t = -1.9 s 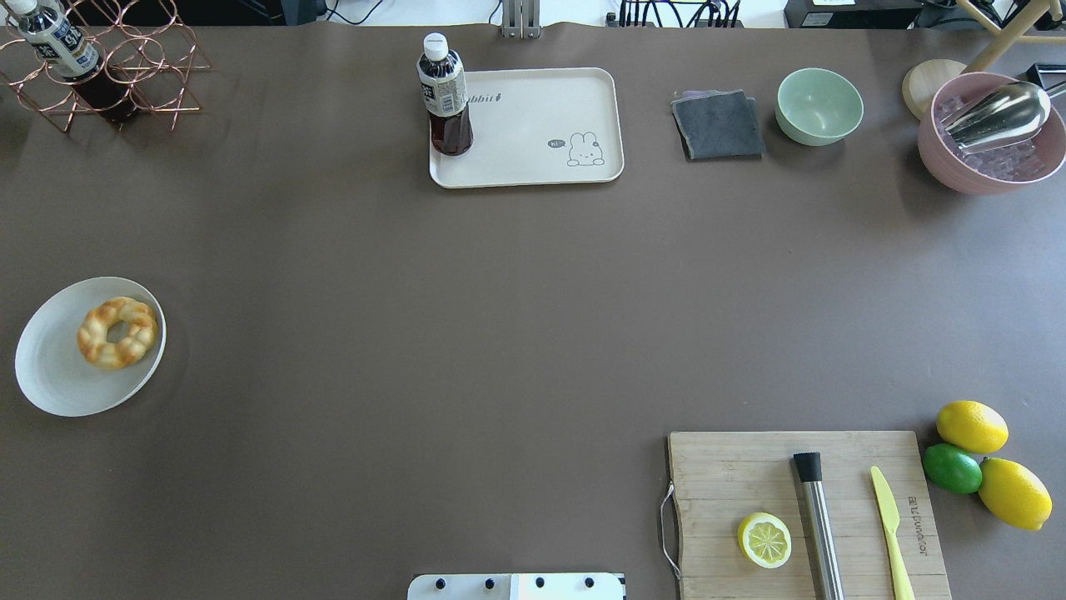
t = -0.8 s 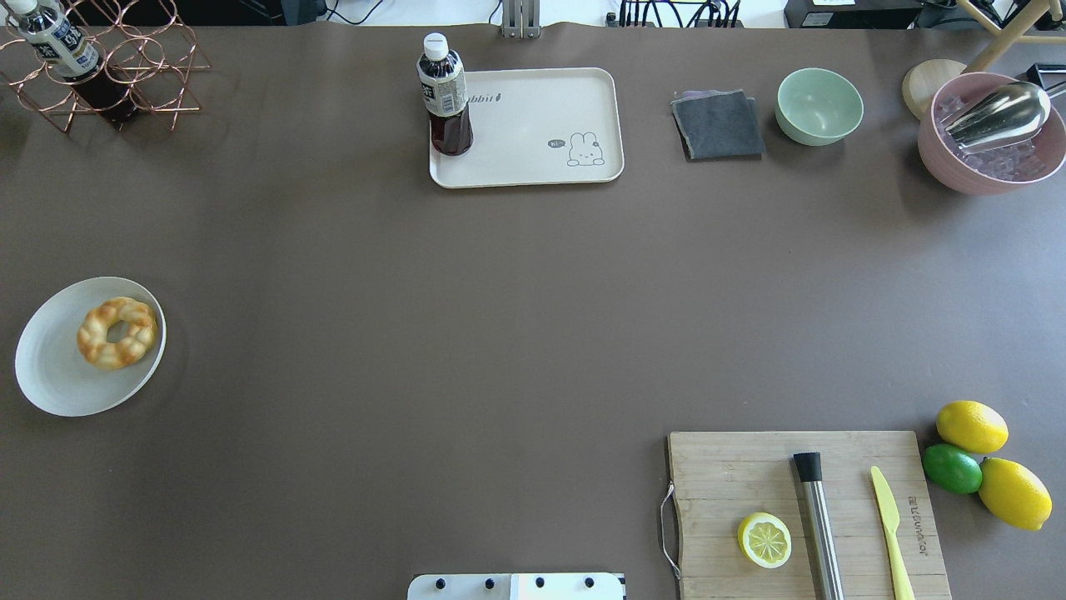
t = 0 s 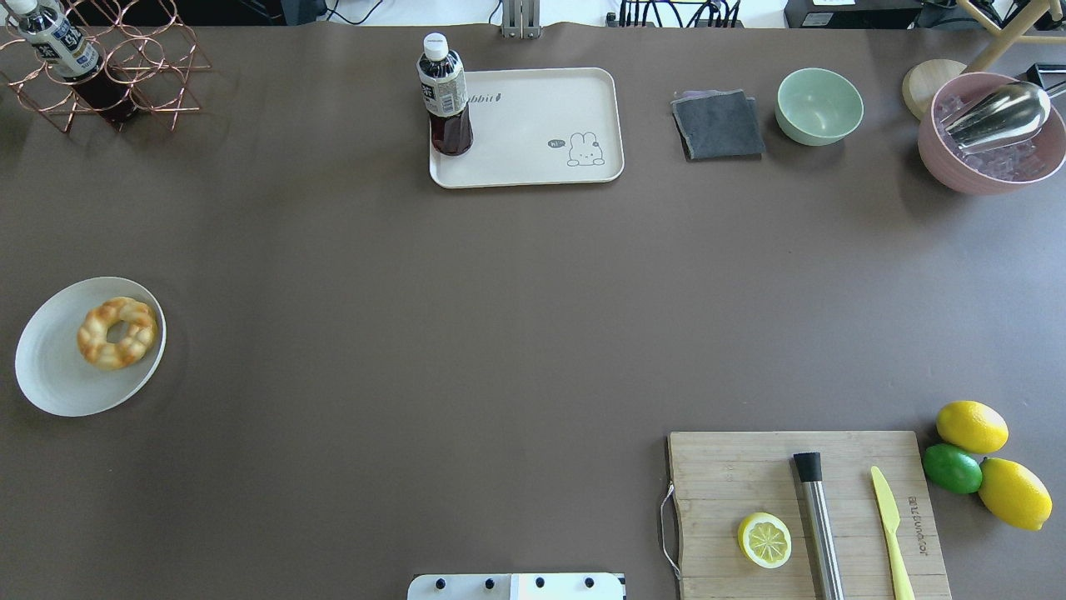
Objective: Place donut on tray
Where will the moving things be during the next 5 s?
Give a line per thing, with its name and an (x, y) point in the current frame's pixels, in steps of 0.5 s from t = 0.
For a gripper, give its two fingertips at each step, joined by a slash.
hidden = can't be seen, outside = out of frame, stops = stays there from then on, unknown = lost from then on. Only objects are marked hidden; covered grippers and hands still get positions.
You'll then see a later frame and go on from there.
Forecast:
white round plate: (90, 347) (90, 347) (90, 347) (90, 347) (90, 347) (90, 347) (90, 347) (90, 347) (88, 345) (97, 338) (112, 326)
golden twisted donut: (117, 332) (117, 332) (117, 332) (117, 332) (117, 332) (117, 332) (117, 332) (117, 332) (114, 331) (120, 327) (135, 318)
robot's left gripper: outside outside outside outside outside outside/(3, 262) outside/(37, 291) outside/(46, 312) (11, 311)/(42, 319) (33, 313)/(35, 313) (47, 316)/(48, 316)

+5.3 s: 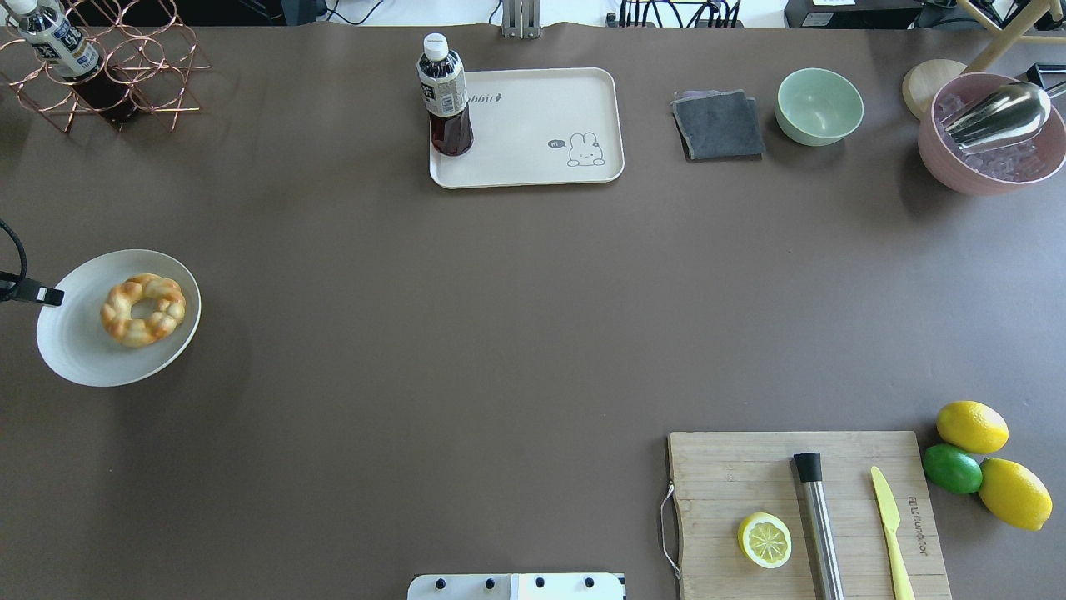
white round plate: (118, 318) (131, 261) (179, 211) (256, 177) (339, 209) (412, 245) (485, 283) (527, 313) (545, 322) (551, 324) (555, 333)
golden twisted donut: (143, 310) (158, 251) (206, 200) (279, 164) (357, 190) (423, 224) (487, 257) (529, 285) (546, 294) (551, 296) (555, 304)
robot's left gripper: (50, 298)/(51, 299) (49, 244)/(50, 244) (91, 192)/(93, 192) (178, 180)/(180, 180) (256, 217)/(258, 216) (327, 263)/(329, 262) (399, 303)/(401, 302) (445, 342)/(447, 341) (460, 347)/(462, 346) (465, 347)/(467, 346) (471, 362)/(474, 361)
robot's right gripper: outside (924, 128)/(982, 135) (814, 142)/(869, 148) (753, 159)/(806, 170) (718, 181)/(771, 197) (681, 230)/(736, 242) (653, 264)/(710, 275) (639, 279)/(698, 290) (617, 304)/(676, 314) (610, 312)/(667, 321) (618, 315)/(641, 319)

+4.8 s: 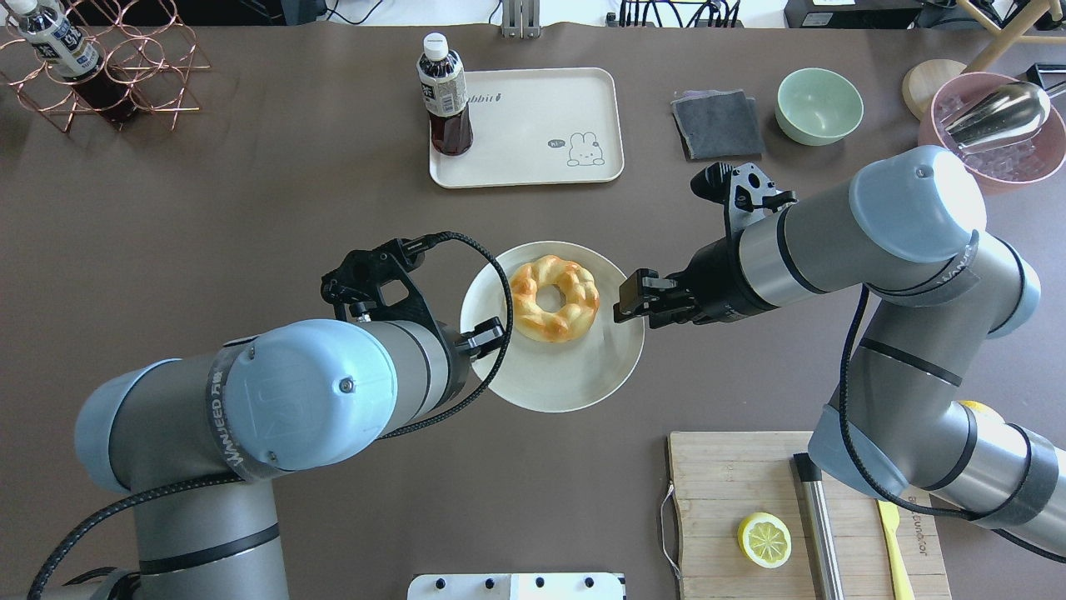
white round plate: (553, 327) (558, 341) (557, 345) (554, 333) (554, 320) (557, 314) (568, 311) (609, 221) (597, 148) (578, 108) (566, 96)
golden twisted donut: (553, 298) (558, 312) (557, 313) (550, 305) (548, 294) (552, 288) (563, 286) (611, 200) (606, 132) (591, 93) (577, 82)
robot's left gripper: (467, 354)/(470, 353) (473, 368)/(475, 367) (474, 371)/(476, 370) (475, 370)/(478, 368) (456, 376)/(492, 360) (438, 365)/(510, 329) (426, 345)/(497, 306) (399, 329)/(469, 289) (389, 321)/(458, 281) (322, 270)/(395, 240) (173, 203)/(253, 190)
robot's right gripper: (613, 314)/(650, 320) (620, 316)/(639, 319) (625, 314)/(636, 316) (628, 314)/(633, 314) (631, 310)/(633, 311) (633, 307)/(636, 307) (640, 315)/(643, 315) (684, 244)/(687, 245) (678, 169)/(680, 171) (623, 138)/(625, 140) (606, 122)/(607, 124)

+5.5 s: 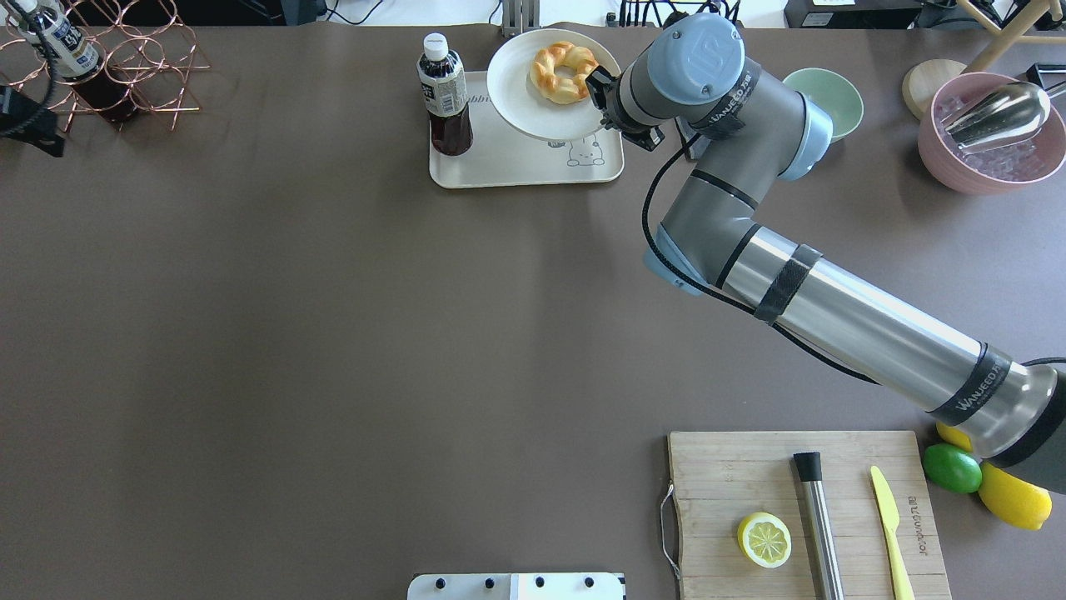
white round plate: (555, 85) (540, 118) stops
golden twisted donut: (565, 72) (550, 104) (550, 113) (556, 102) (559, 108) stops
robot's left gripper: outside/(53, 147) outside outside outside outside outside outside outside outside outside outside
robot's right gripper: (605, 120)/(607, 122) (590, 148)/(592, 150) (585, 164)/(587, 165) (595, 143)/(597, 145) (588, 121)/(610, 137) (627, 63)/(680, 96) (813, 102)/(882, 109) (1047, 167)/outside outside outside outside

